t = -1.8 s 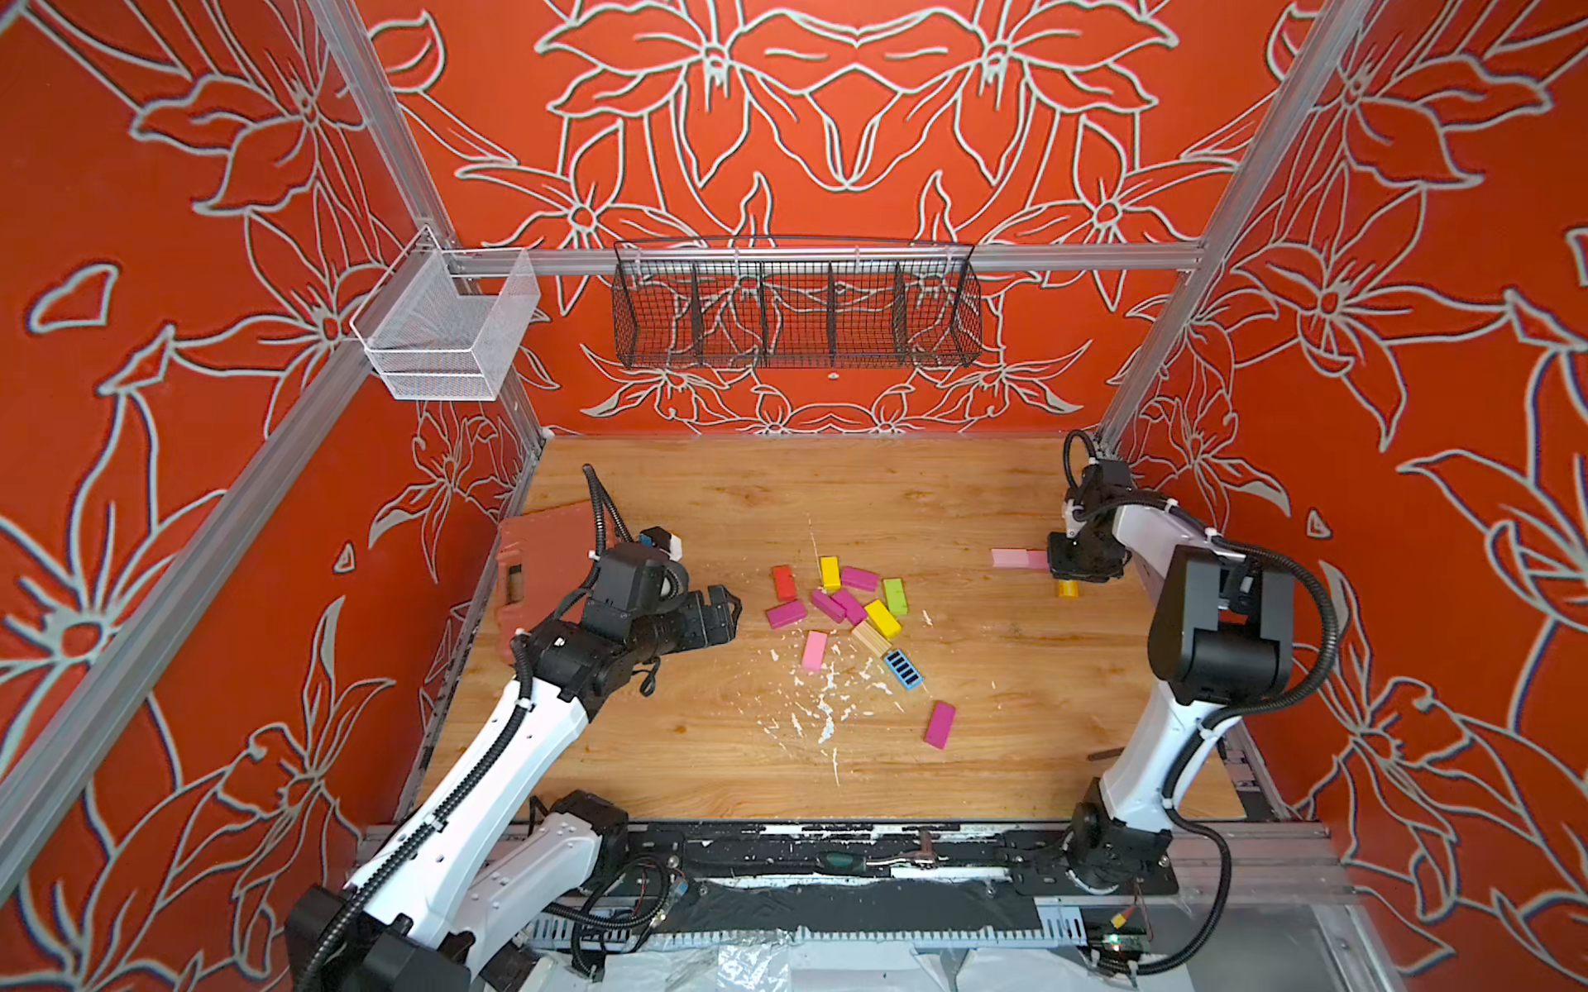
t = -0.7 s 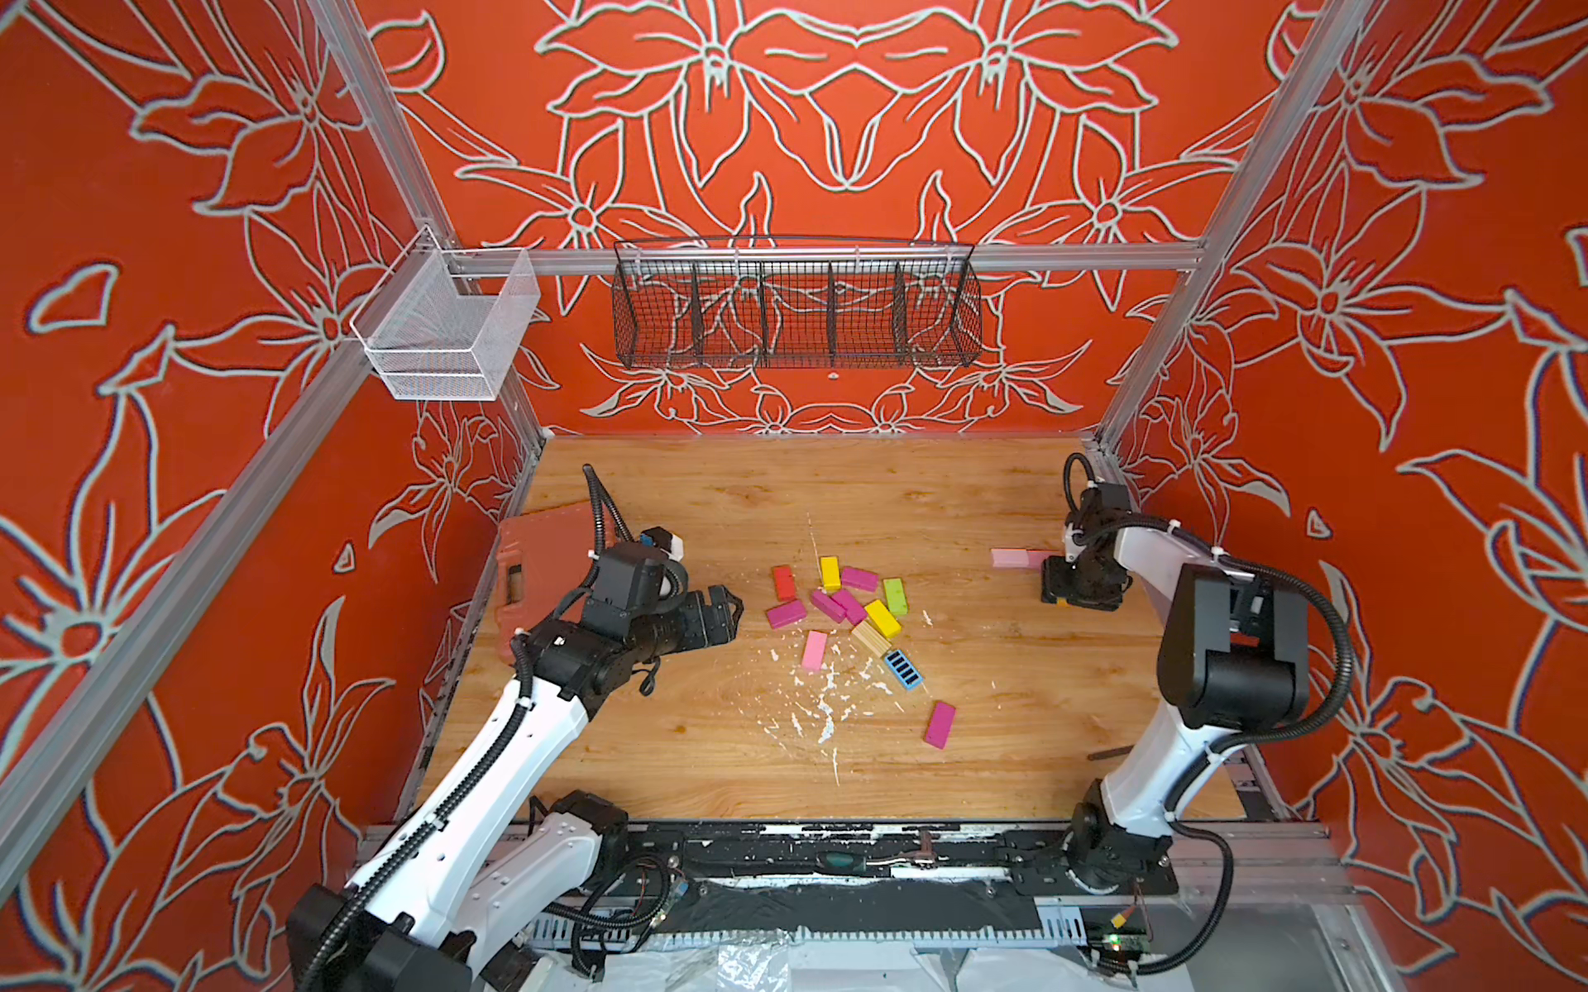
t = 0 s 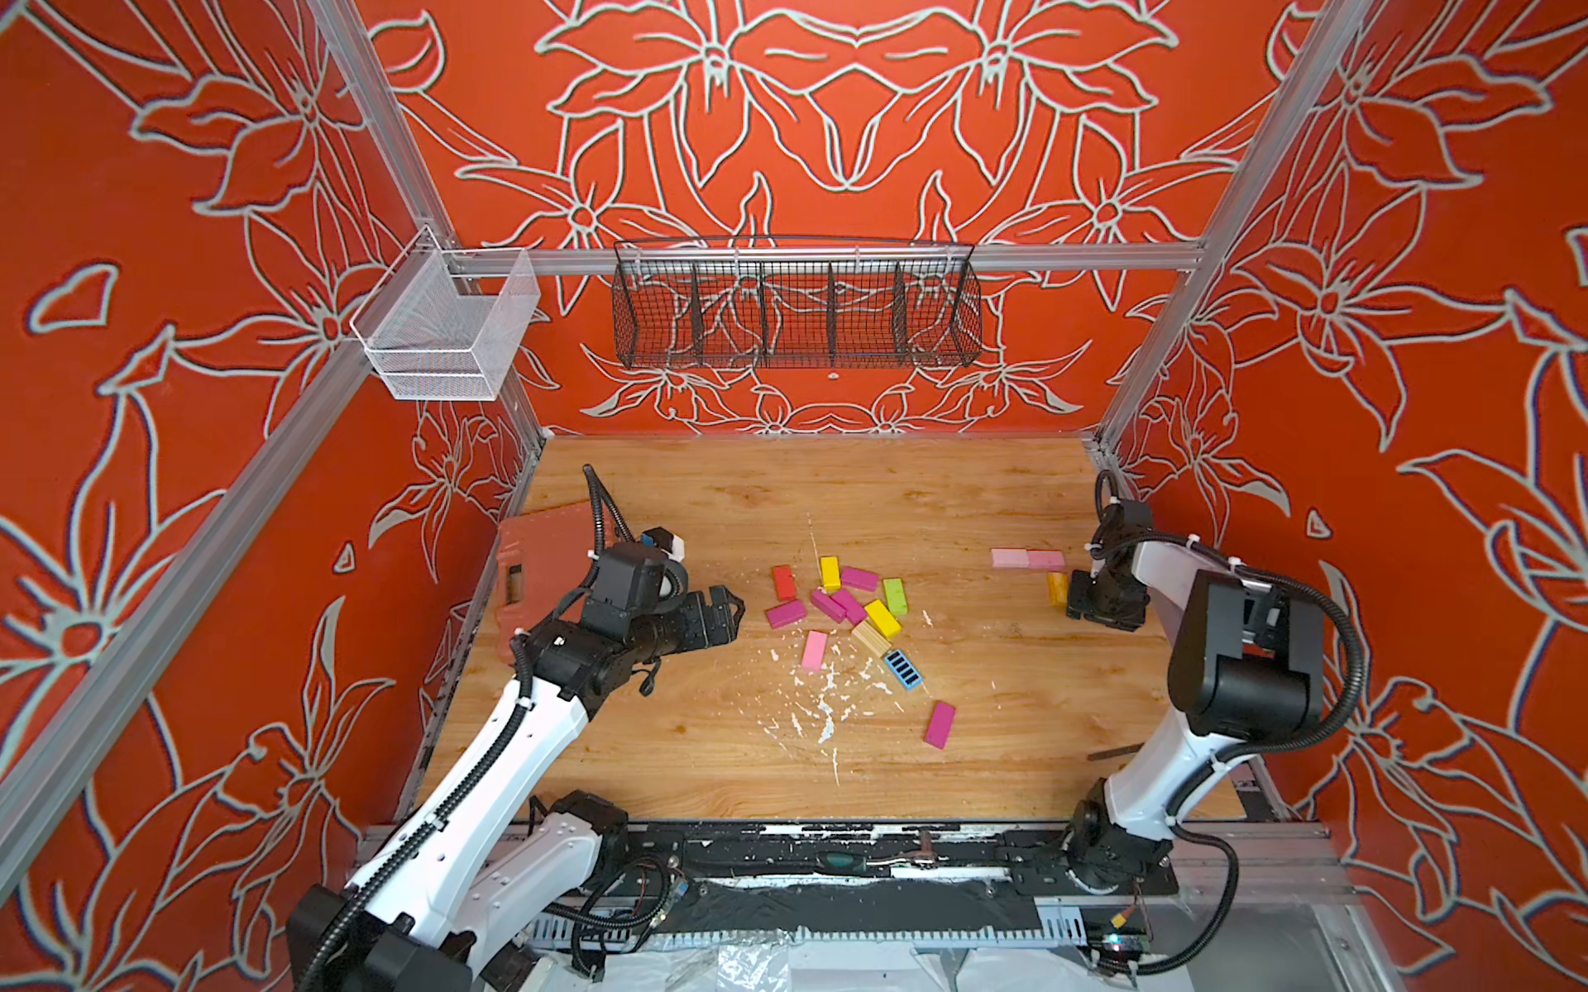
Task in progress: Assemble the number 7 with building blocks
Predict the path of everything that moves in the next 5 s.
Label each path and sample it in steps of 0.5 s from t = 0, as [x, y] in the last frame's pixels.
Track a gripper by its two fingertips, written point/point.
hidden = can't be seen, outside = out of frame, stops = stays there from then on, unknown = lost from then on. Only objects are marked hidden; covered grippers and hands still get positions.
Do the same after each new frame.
magenta block: [938, 722] [938, 722] [938, 722] [938, 722] [938, 722] [938, 722] [944, 714] [959, 695] [975, 676] [1007, 657] [1045, 639]
right gripper: [1069, 593]/[1072, 615] [1069, 588]/[1069, 610] [1067, 585]/[1067, 608] [1067, 585]/[1067, 608] [1016, 636]/[1022, 657] [966, 686]/[977, 707] [939, 710]/[957, 727] [949, 693]/[973, 702] [958, 676]/[989, 677] [991, 655]/[1022, 656] [1029, 633]/[1060, 637]

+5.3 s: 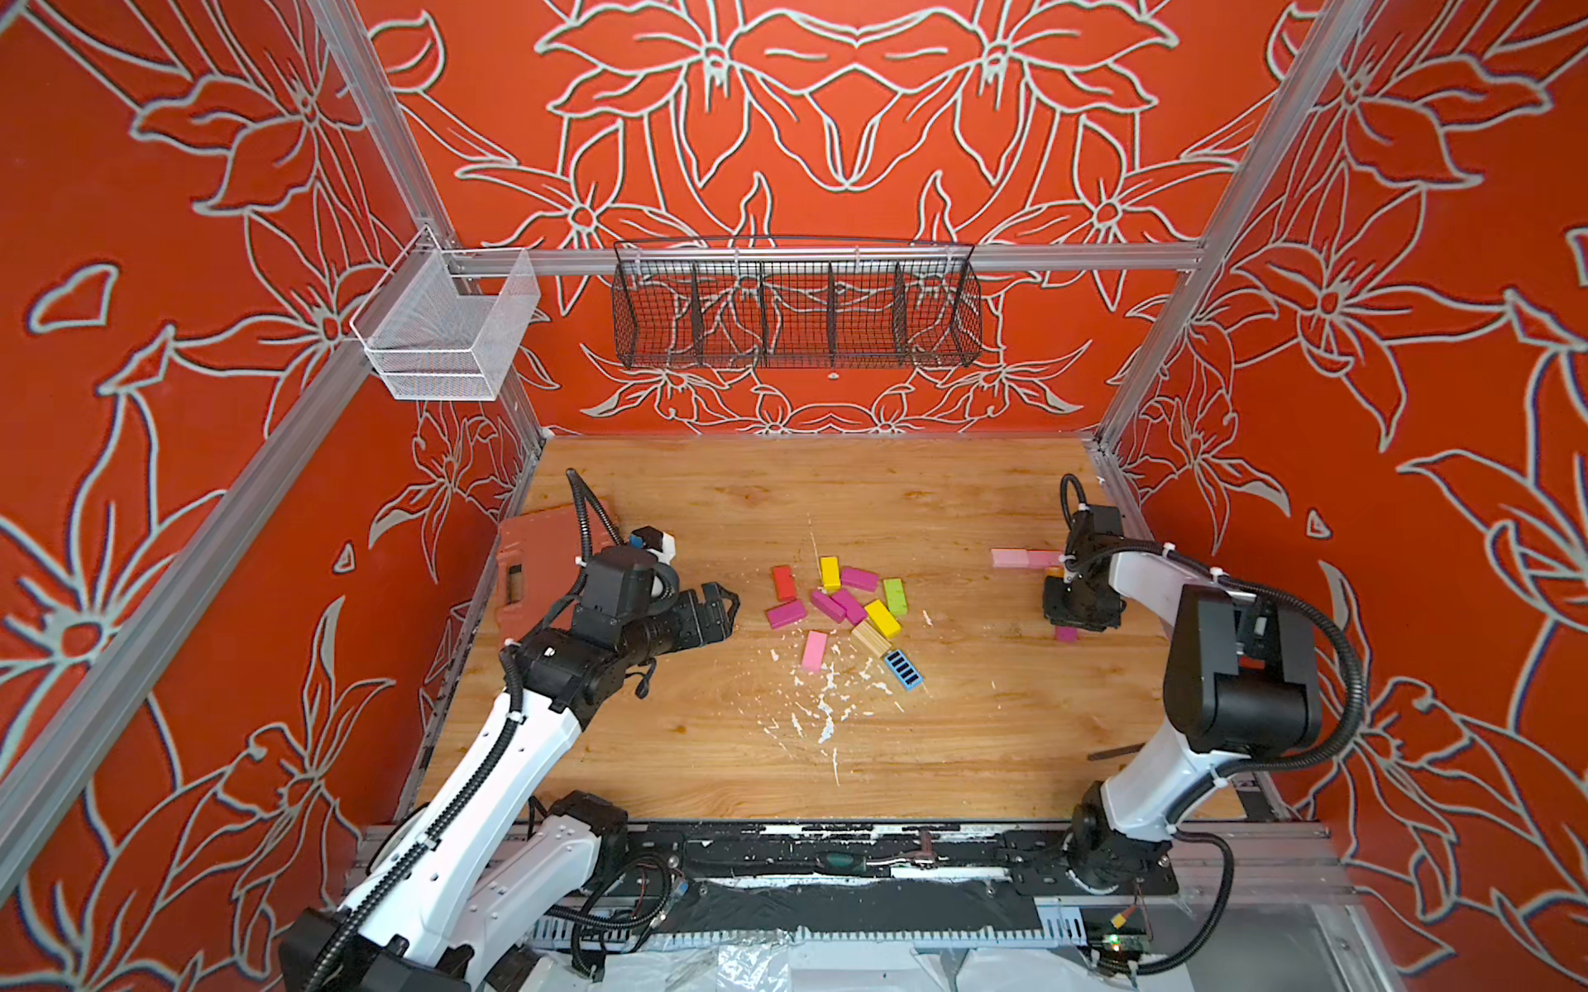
left gripper: [737, 595]/[730, 630] [735, 594]/[728, 627] [735, 593]/[728, 624] [737, 593]/[730, 622] [737, 593]/[730, 622] [737, 593]/[730, 622] [738, 598]/[730, 628] [739, 615]/[727, 645] [744, 620]/[732, 647] [758, 611]/[748, 638] [799, 615]/[800, 648]
right gripper: [1052, 620]/[1082, 625] [1052, 614]/[1082, 619] [1059, 604]/[1080, 614] [1077, 590]/[1074, 610] [1075, 584]/[1074, 602] [1074, 583]/[1073, 600] [1014, 606]/[1019, 627] [933, 657]/[950, 684] [893, 671]/[915, 698] [888, 667]/[911, 690] [886, 655]/[897, 675]

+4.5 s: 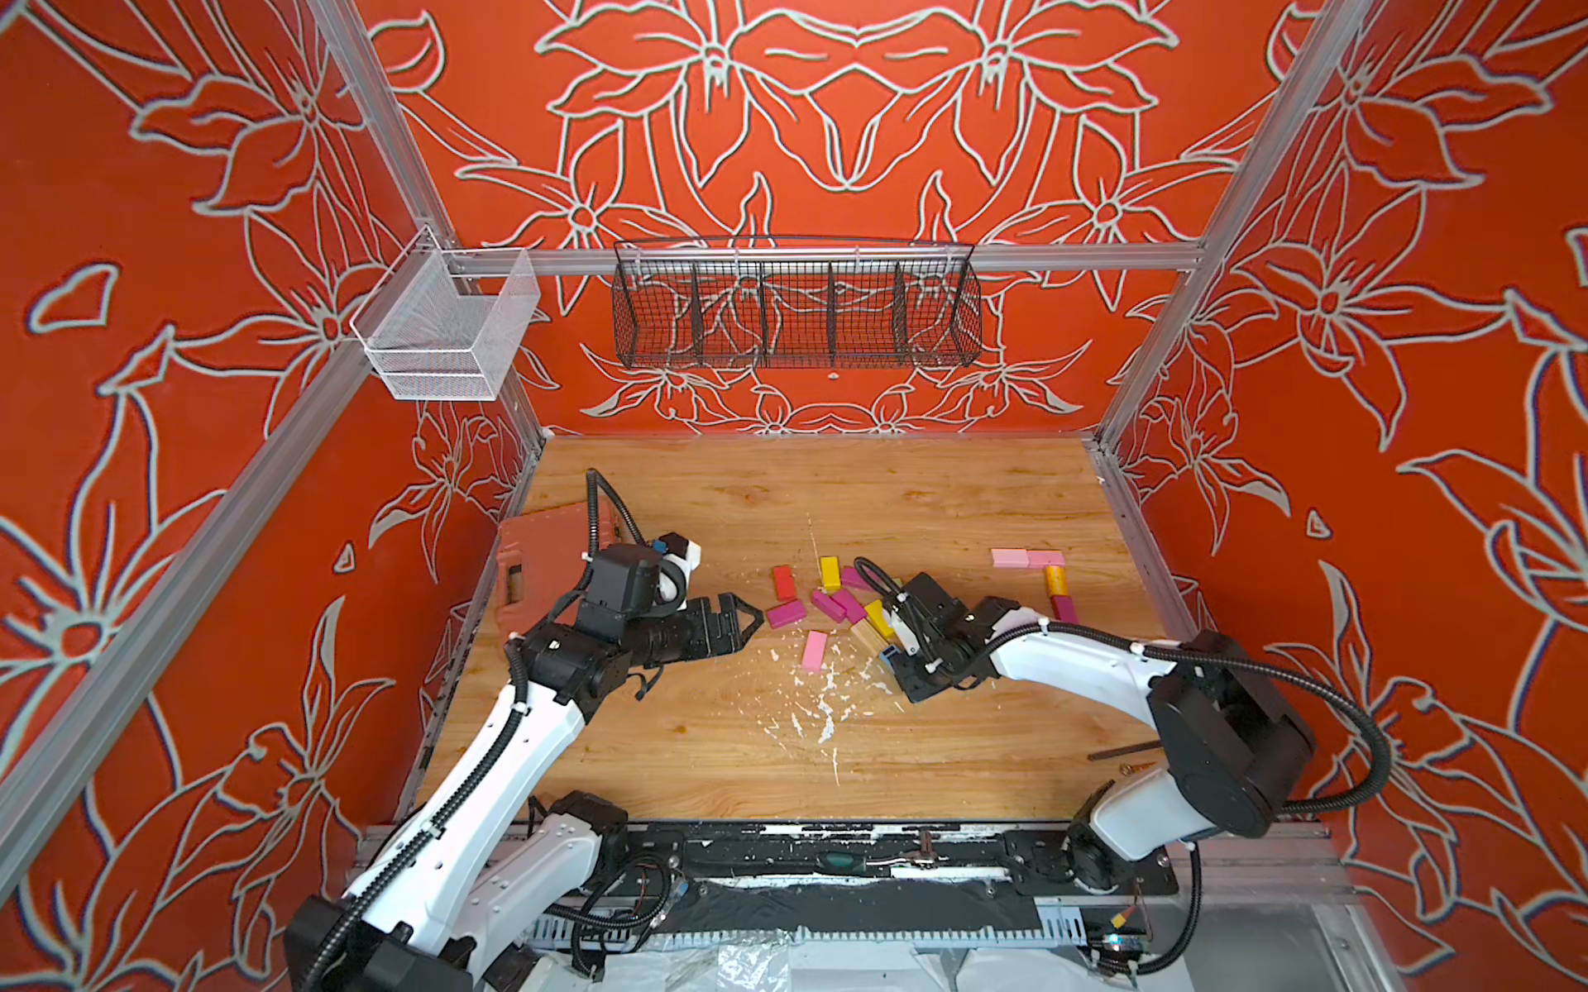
blue block: [901, 670] [885, 649] [869, 629] [863, 626] [865, 634] [870, 648] [877, 643] [898, 653] [920, 665] [933, 665] [935, 662]
left gripper: [759, 610]/[749, 637] [802, 615]/[804, 649] [844, 621]/[858, 661] [862, 622]/[879, 663] [861, 618]/[879, 658] [867, 618]/[876, 653] [873, 611]/[884, 637] [891, 626]/[909, 645] [911, 644]/[936, 656] [920, 648]/[952, 658] [893, 563]/[888, 595]
right gripper: [888, 667]/[911, 689] [886, 654]/[896, 673] [884, 642]/[881, 658] [883, 640]/[877, 657] [885, 648]/[878, 666] [886, 658]/[878, 676] [892, 647]/[887, 664] [935, 639]/[936, 663] [984, 632]/[991, 664] [993, 641]/[1010, 680] [970, 652]/[988, 682]

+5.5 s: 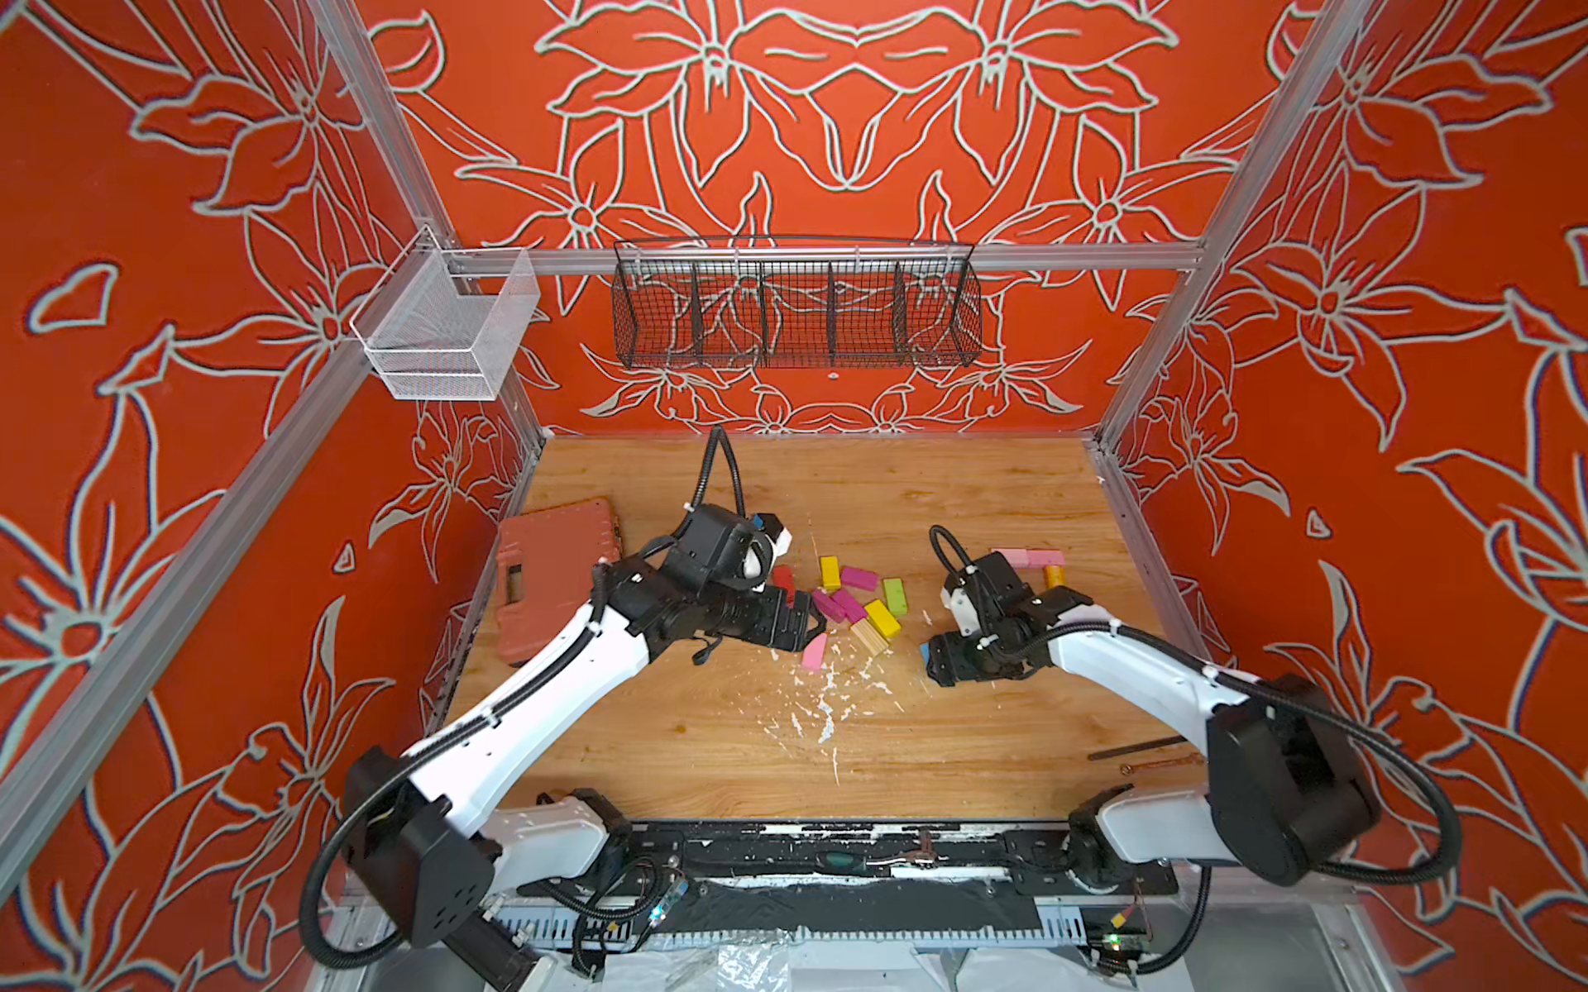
blue block: [935, 662] [935, 662] [997, 645] [1046, 640] [1072, 642] [1079, 640] [1077, 642] [1075, 649] stops
left gripper: [824, 615]/[811, 645] [811, 620]/[794, 655] [811, 622]/[794, 657] [809, 612]/[792, 646] [806, 600]/[787, 630] [806, 602]/[786, 632] [803, 599]/[783, 629] stops
right gripper: [925, 652]/[943, 682] [923, 665]/[953, 665] [983, 645]/[1015, 645] [1031, 643]/[1063, 645] [1057, 642]/[1087, 645] [1062, 635]/[1094, 640] [1061, 638]/[1092, 641] [1061, 645]/[1089, 645] [1067, 648]/[1096, 648] [1065, 649]/[1095, 649] [1058, 622]/[1086, 626]

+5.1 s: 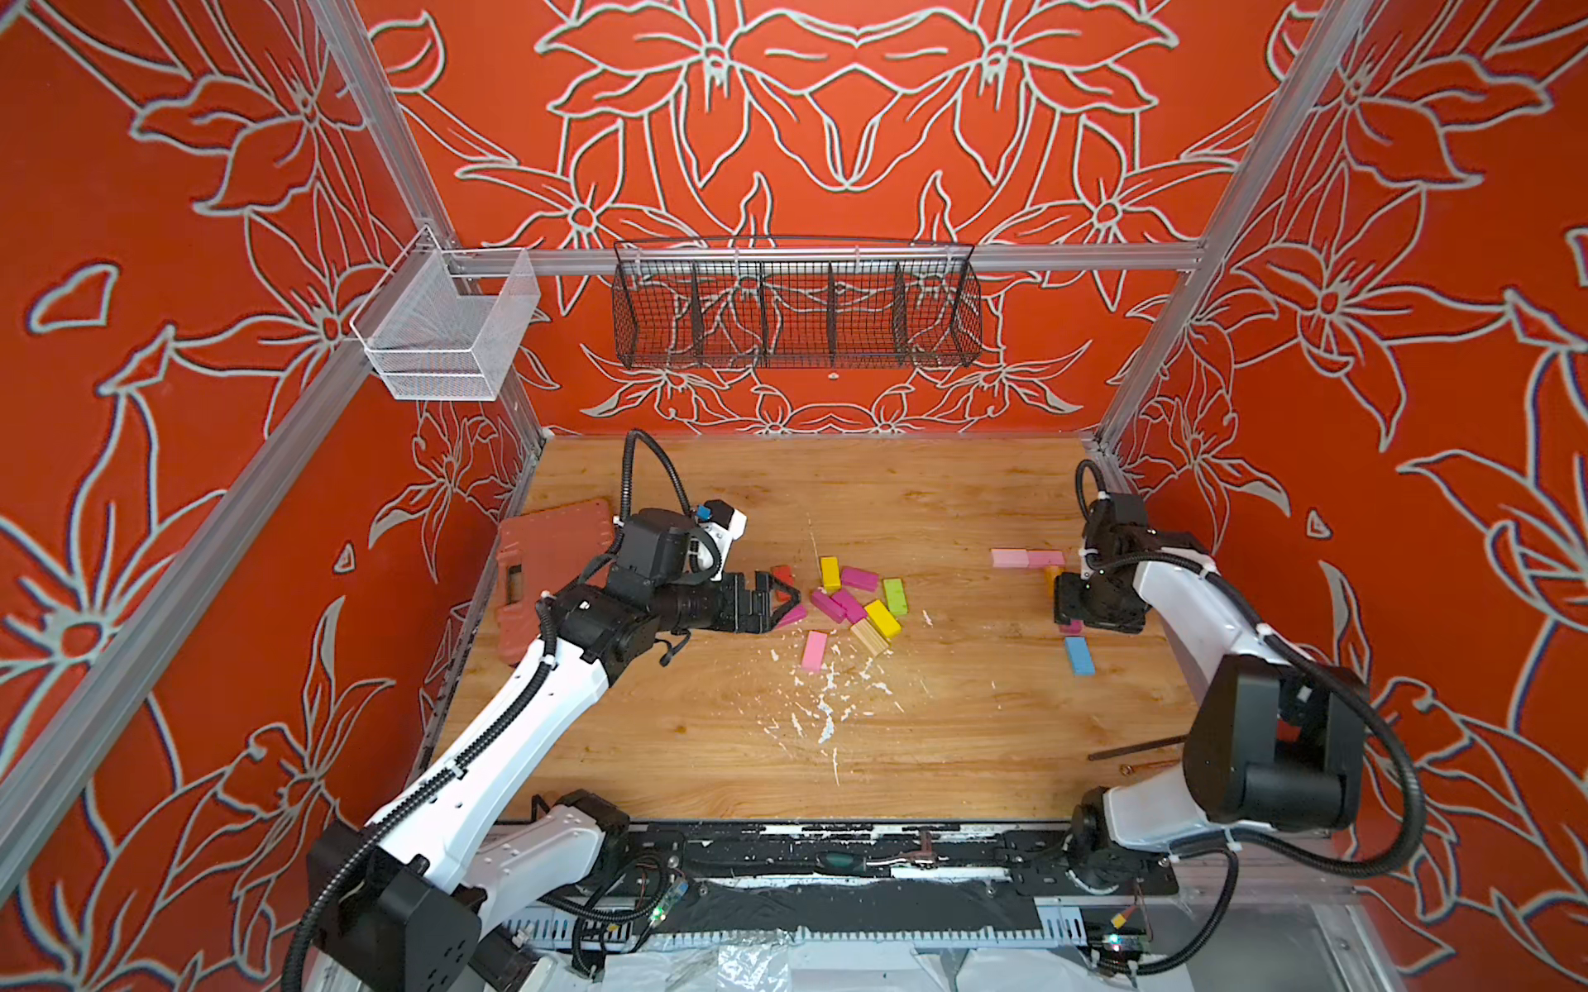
right gripper: [1057, 618]/[1084, 622] [1050, 641]/[1088, 657] [1044, 658]/[1091, 682] [1042, 647]/[1089, 672] [1047, 633]/[1094, 657] [1053, 618]/[1100, 641] [1049, 589]/[1095, 610] [1040, 549]/[1085, 569] [1030, 544]/[1075, 562] stops

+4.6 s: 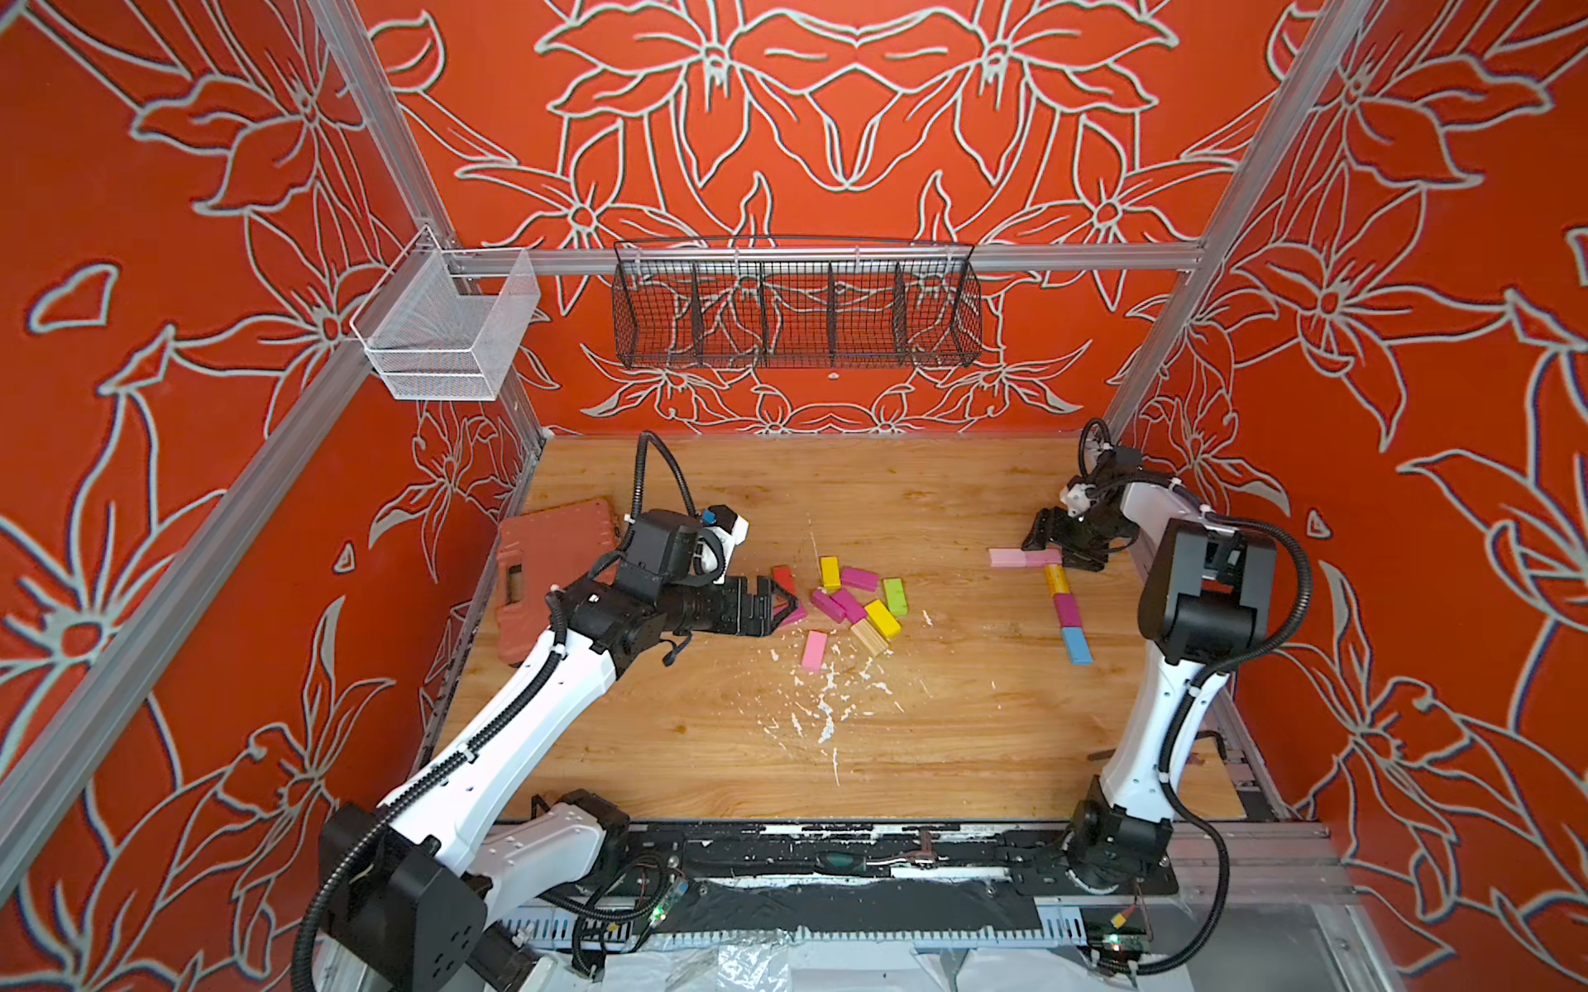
right gripper: [1025, 546]/[1069, 563] [1028, 545]/[1071, 561] [1021, 566]/[1064, 579] [1010, 629]/[1055, 641] stops

